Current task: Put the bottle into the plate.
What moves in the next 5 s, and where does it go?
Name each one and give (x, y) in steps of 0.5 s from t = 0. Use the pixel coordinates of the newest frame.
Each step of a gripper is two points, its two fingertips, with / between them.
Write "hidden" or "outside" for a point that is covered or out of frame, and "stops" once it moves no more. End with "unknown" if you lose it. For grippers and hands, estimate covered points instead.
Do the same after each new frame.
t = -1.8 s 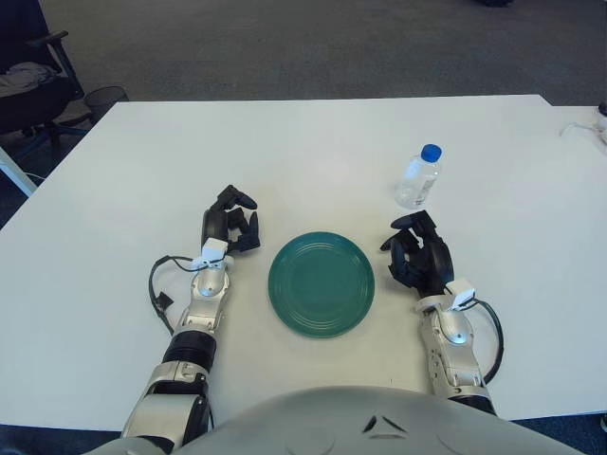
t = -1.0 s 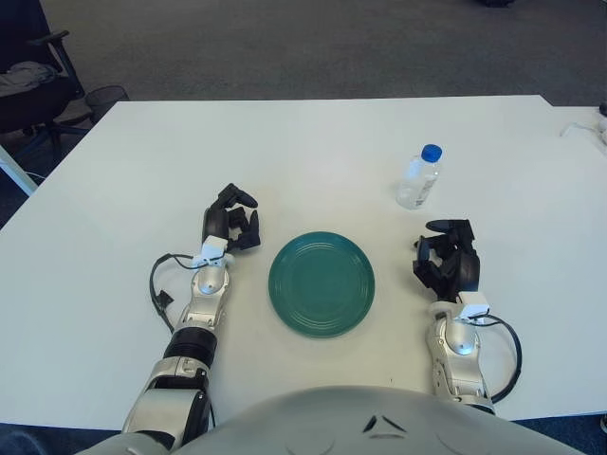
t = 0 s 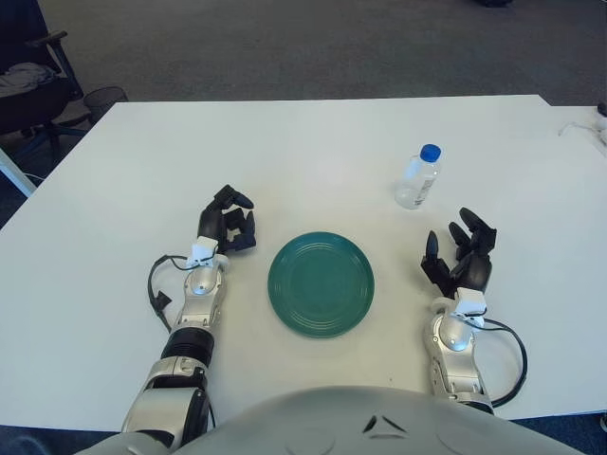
right gripper: (432, 231)/(462, 209) (408, 227)/(457, 195) (394, 215)/(449, 182) (392, 201)/(447, 172) (406, 190)/(464, 171) (414, 187)/(472, 173) (417, 186)/(476, 173) (414, 185)/(471, 171) (405, 180)/(459, 164) (396, 174)/(447, 156) (400, 172)/(450, 157)

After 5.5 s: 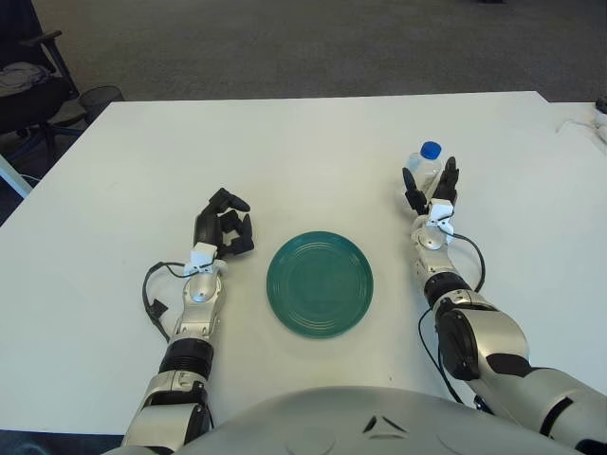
clear plastic bottle with blue cap: (418, 176) (417, 176) (415, 174) (412, 173) (408, 171) (411, 170) (414, 171) (412, 173) (410, 174) (393, 173) (350, 187)
right gripper: (404, 169)/(452, 157) (402, 168)/(448, 155) (397, 168)/(441, 153) (391, 169)/(433, 151) (386, 170)/(426, 152) (389, 169)/(425, 156) (396, 169)/(426, 160) (397, 171)/(424, 161) (395, 173)/(422, 162) (377, 176)/(401, 156) (334, 198)/(351, 161)

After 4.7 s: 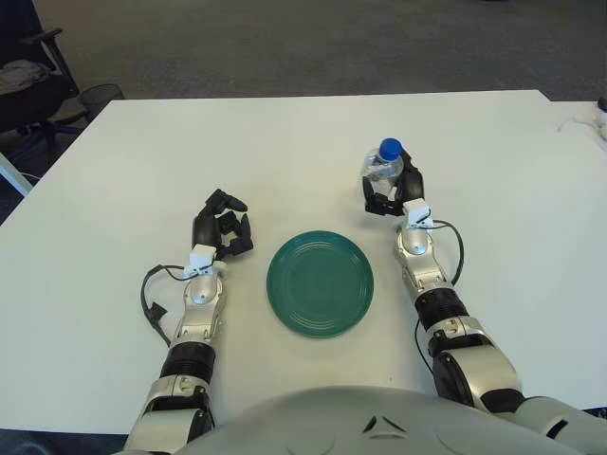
clear plastic bottle with blue cap: (381, 172) (329, 197) (313, 210) (303, 219) (306, 225) (320, 227) (332, 257) (333, 280) (334, 290) (335, 287) (332, 283)
right gripper: (365, 177)/(388, 152) (314, 211)/(326, 167) (299, 227)/(307, 183) (290, 237)/(295, 194) (292, 244)/(298, 201) (307, 246)/(309, 203) (326, 283)/(314, 236) (344, 299)/(315, 263) (349, 306)/(316, 274) (346, 306)/(315, 272) (340, 305)/(312, 268)

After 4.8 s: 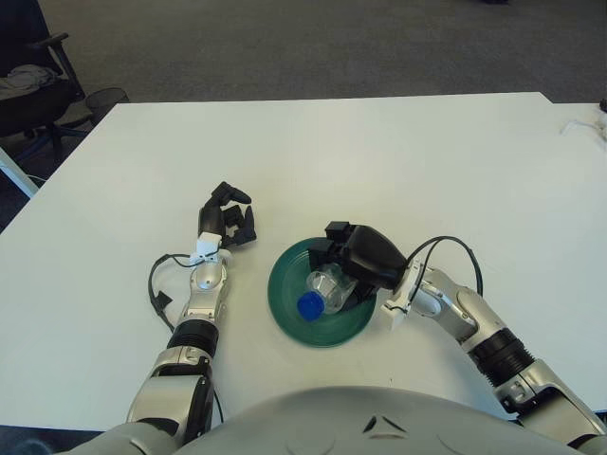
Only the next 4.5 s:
clear plastic bottle with blue cap: (333, 284) (331, 282) (330, 279) (329, 277) (315, 276) (305, 276) stops
right gripper: (340, 306)/(313, 269) (340, 302)/(311, 266) (339, 300)/(310, 264) (340, 299)/(308, 261) (344, 299)/(300, 252) (348, 294)/(295, 239) (352, 269)/(307, 210) (355, 244)/(318, 180) (369, 222)/(346, 168) (389, 202)/(386, 166)

